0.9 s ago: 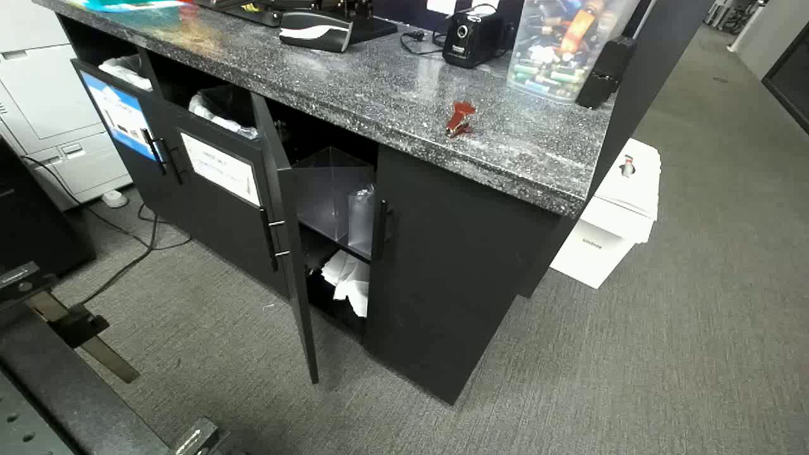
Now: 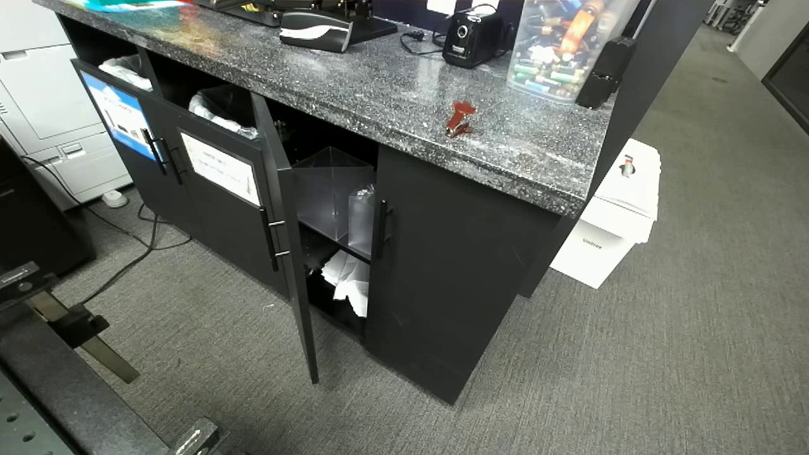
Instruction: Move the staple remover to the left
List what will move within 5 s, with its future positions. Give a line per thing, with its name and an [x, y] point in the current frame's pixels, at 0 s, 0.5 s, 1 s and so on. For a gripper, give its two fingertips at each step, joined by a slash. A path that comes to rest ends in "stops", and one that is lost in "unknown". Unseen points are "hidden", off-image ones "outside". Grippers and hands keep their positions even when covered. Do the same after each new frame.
red staple remover: [460, 119] [460, 119] [460, 119] [460, 119] [460, 119] [460, 119] [460, 119] [460, 119] [459, 120] [462, 112] [423, 74]
gripper: outside outside outside outside outside [474, 59]/[426, 35] [471, 98]/[429, 73] [474, 121]/[434, 97] [472, 135]/[445, 120] [469, 142]/[461, 138] [439, 76]/[430, 74]

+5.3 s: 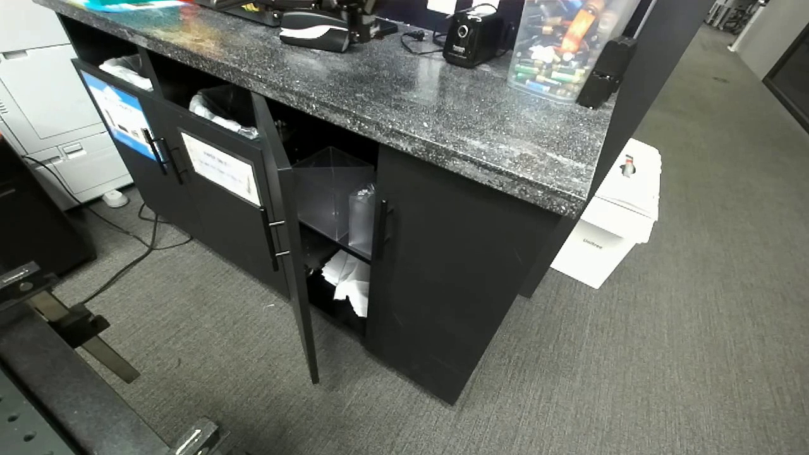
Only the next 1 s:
red staple remover: [365, 30] [318, 65] [330, 88]
gripper: [368, 43]/[360, 41] [317, 84]/[309, 83] [331, 97]/[324, 95]

